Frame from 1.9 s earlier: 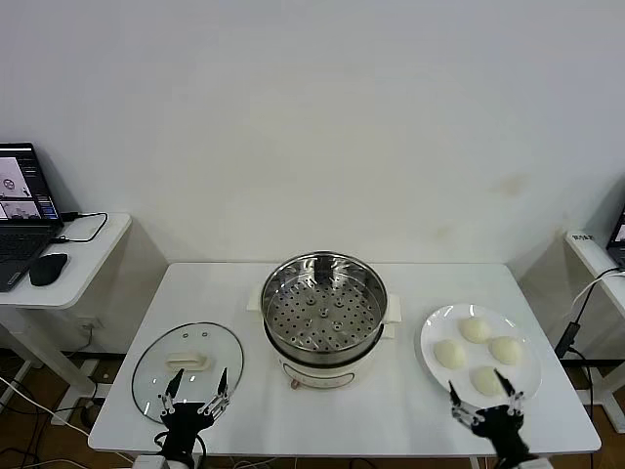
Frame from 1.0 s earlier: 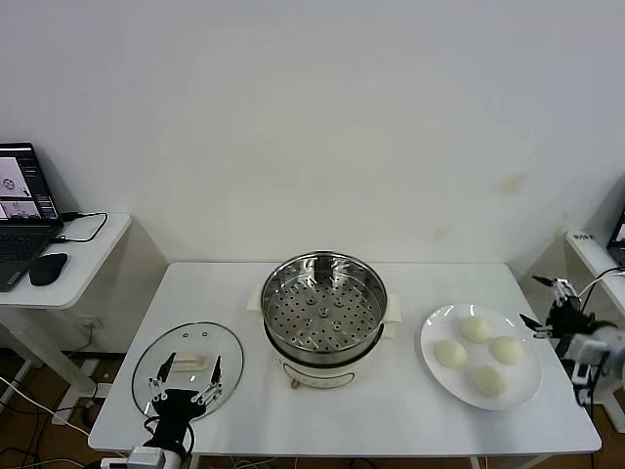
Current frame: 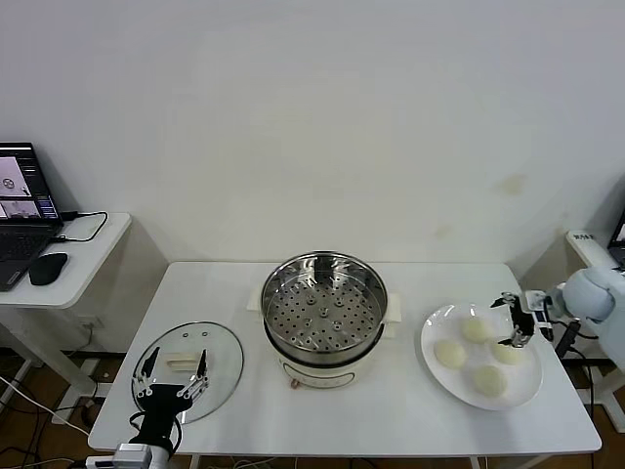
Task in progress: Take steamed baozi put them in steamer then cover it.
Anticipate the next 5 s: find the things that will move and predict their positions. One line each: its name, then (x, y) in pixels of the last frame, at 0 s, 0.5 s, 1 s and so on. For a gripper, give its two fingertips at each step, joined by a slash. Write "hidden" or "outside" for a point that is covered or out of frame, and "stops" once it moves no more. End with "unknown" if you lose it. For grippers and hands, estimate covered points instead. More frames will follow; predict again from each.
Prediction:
white baozi: (476, 329) (476, 329) (476, 329) (476, 329) (480, 318) (461, 270) (409, 263) (351, 268) (317, 275) stops
robot's left gripper: (158, 327)/(205, 329) (155, 325)/(202, 327) (153, 323)/(201, 326) (153, 322)/(201, 324) (152, 319)/(201, 322) (153, 320)/(201, 323) (149, 319)/(196, 320) (143, 321)/(191, 321) (138, 321)/(187, 320) (138, 319)/(186, 319) (131, 316)/(181, 315)
robot's right gripper: (492, 297)/(500, 332) (476, 302)/(484, 334) (476, 304)/(484, 333) (478, 308)/(484, 331) (481, 298)/(488, 321) (461, 246)/(468, 270) (369, 223)/(382, 247) (314, 247)/(334, 263) (309, 262)/(331, 270) (305, 268)/(336, 275) (319, 239)/(349, 259)

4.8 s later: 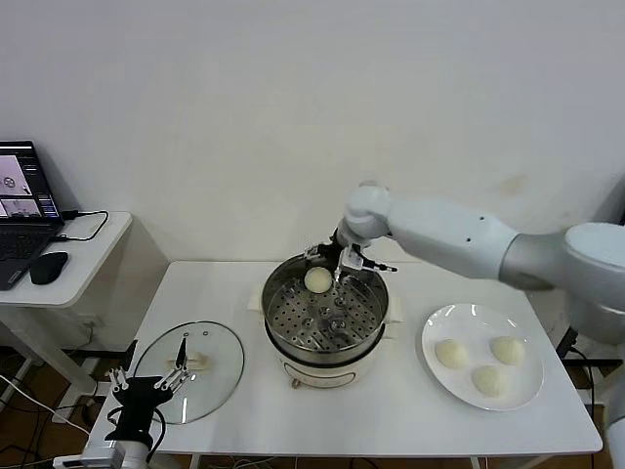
white baozi: (450, 354) (450, 354) (450, 354) (450, 354) (450, 354) (451, 344) (452, 329) (454, 313) (410, 290) (337, 263) (306, 288)
robot's left gripper: (135, 318)/(184, 317) (130, 313)/(180, 314) (128, 313)/(177, 313) (121, 317)/(171, 316) (124, 319)/(174, 318) (124, 318)/(173, 317) (126, 319)/(175, 317) (126, 314)/(176, 314) stops
robot's right gripper: (309, 256)/(342, 267) (363, 226)/(385, 258) (434, 261)/(448, 298) (450, 297)/(462, 332) (451, 318)/(463, 353) (449, 327)/(460, 359) (447, 332)/(455, 357) (454, 310)/(461, 335) (419, 241)/(425, 269) (334, 244)/(338, 273) (301, 271)/(303, 299)

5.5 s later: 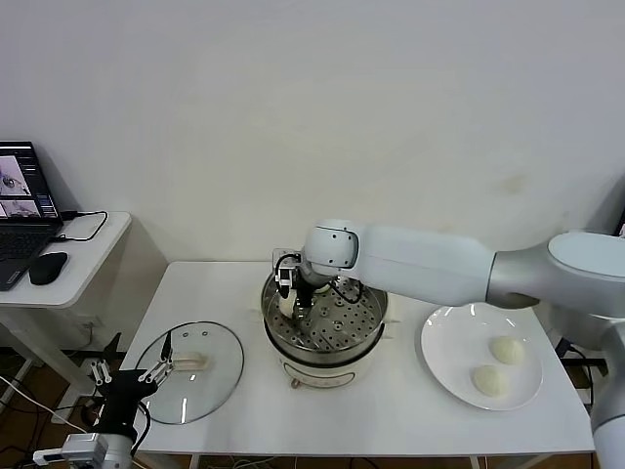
white baozi: (488, 380) (488, 380) (488, 380) (488, 380) (488, 380) (488, 380) (484, 354) (479, 321) (462, 296) (399, 305) (336, 314)
robot's left gripper: (119, 311)/(170, 310) (124, 308)/(175, 307) (129, 309)/(180, 310) (131, 312)/(182, 312) (131, 313)/(181, 314) (129, 317)/(179, 317) (130, 317)/(180, 317) (132, 313)/(182, 314) (131, 310)/(182, 311) (124, 310)/(176, 309) (115, 310)/(168, 308)
robot's right gripper: (293, 282)/(294, 310) (305, 265)/(307, 301) (391, 260)/(404, 298) (469, 309)/(488, 349) (494, 345)/(515, 385) (492, 353)/(510, 391) (492, 358)/(504, 386) (493, 333)/(503, 359) (457, 252)/(465, 277) (356, 254)/(370, 278) (319, 296)/(341, 314)

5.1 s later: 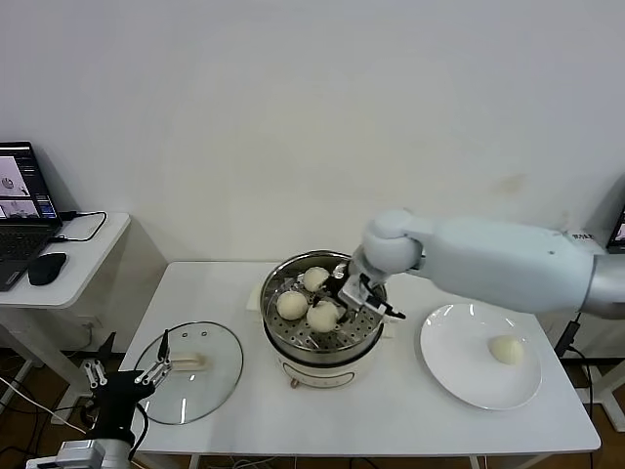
white baozi: (507, 350) (507, 350) (507, 350) (507, 350) (507, 350) (507, 350) (507, 350) (507, 350) (507, 344) (494, 302) (424, 266)
robot's left gripper: (113, 310)/(167, 308) (114, 311)/(166, 309) (116, 308)/(168, 307) (122, 304)/(174, 304) (131, 304)/(182, 305) (128, 308)/(179, 309) (126, 310)/(177, 310) (126, 310)/(177, 311) (124, 311)/(176, 311) (127, 308)/(178, 309) (130, 310)/(181, 310)
robot's right gripper: (316, 300)/(338, 316) (311, 310)/(338, 322) (311, 295)/(346, 313) (380, 241)/(404, 275) (479, 271)/(492, 310) (519, 307)/(531, 345) (517, 321)/(527, 358) (513, 324)/(521, 356) (510, 325)/(515, 348) (500, 285)/(505, 309) (424, 236)/(428, 262)

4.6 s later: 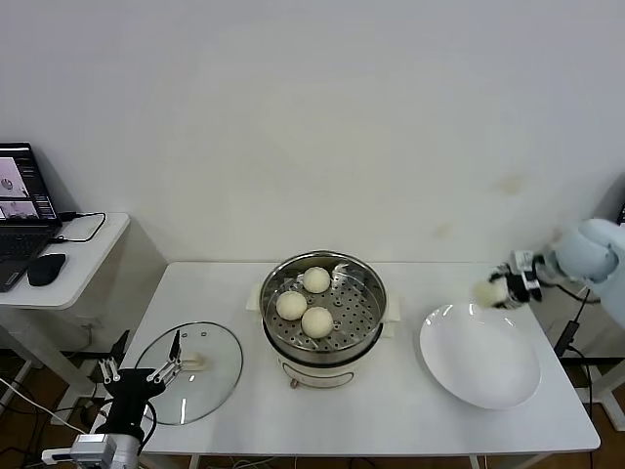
white baozi: (490, 292) (407, 260) (366, 283) (357, 294) (355, 300) stops
robot's left gripper: (128, 308)/(179, 309) (130, 310)/(180, 310) (127, 310)/(177, 310) (125, 310)/(175, 310) (124, 310)/(175, 310) (127, 308)/(178, 308) (127, 309)/(178, 309) (121, 305)/(171, 315) (148, 331)/(170, 353) (181, 340)/(191, 362) (186, 327)/(192, 349)
robot's right gripper: (489, 270)/(494, 295) (407, 239)/(409, 266) (364, 263)/(365, 290) (361, 275)/(361, 299) (361, 269)/(359, 302) (356, 246)/(350, 283) (364, 201)/(339, 236) (467, 228)/(425, 241) (565, 281)/(513, 280) (584, 309)/(529, 304) (584, 322)/(529, 316)

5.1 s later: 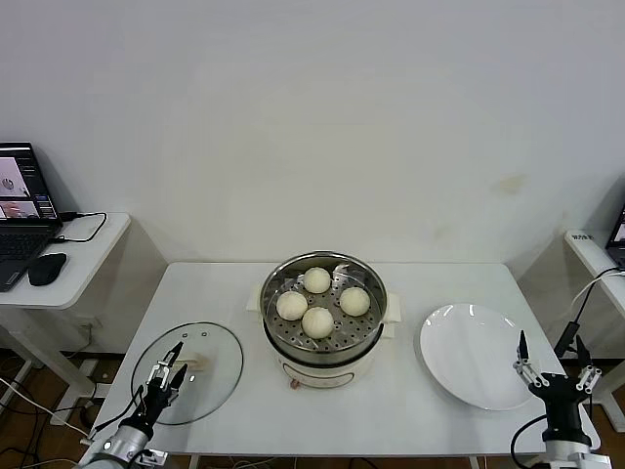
glass lid with cream handle: (187, 373) (187, 373) (187, 372) (186, 371) (185, 371) (170, 361) (189, 331) (217, 297) (275, 287) (306, 289) (315, 295)
robot's left gripper: (185, 324)/(190, 346) (183, 310)/(188, 333) (183, 308)/(189, 330) (188, 318)/(191, 328) (189, 322)/(190, 325) (176, 311)/(177, 313) (151, 271)/(152, 274) (208, 239)/(210, 242) (283, 227)/(283, 229) (323, 237)/(323, 240) (335, 243)/(335, 245)
robot's right gripper: (584, 323)/(529, 317) (575, 325)/(520, 320) (566, 328)/(513, 324) (562, 329)/(509, 326) (559, 330)/(507, 327) (553, 327)/(500, 325) (538, 325)/(487, 325) (524, 327)/(474, 328) (507, 327)/(459, 329) (498, 328)/(450, 330) (495, 328)/(448, 331)

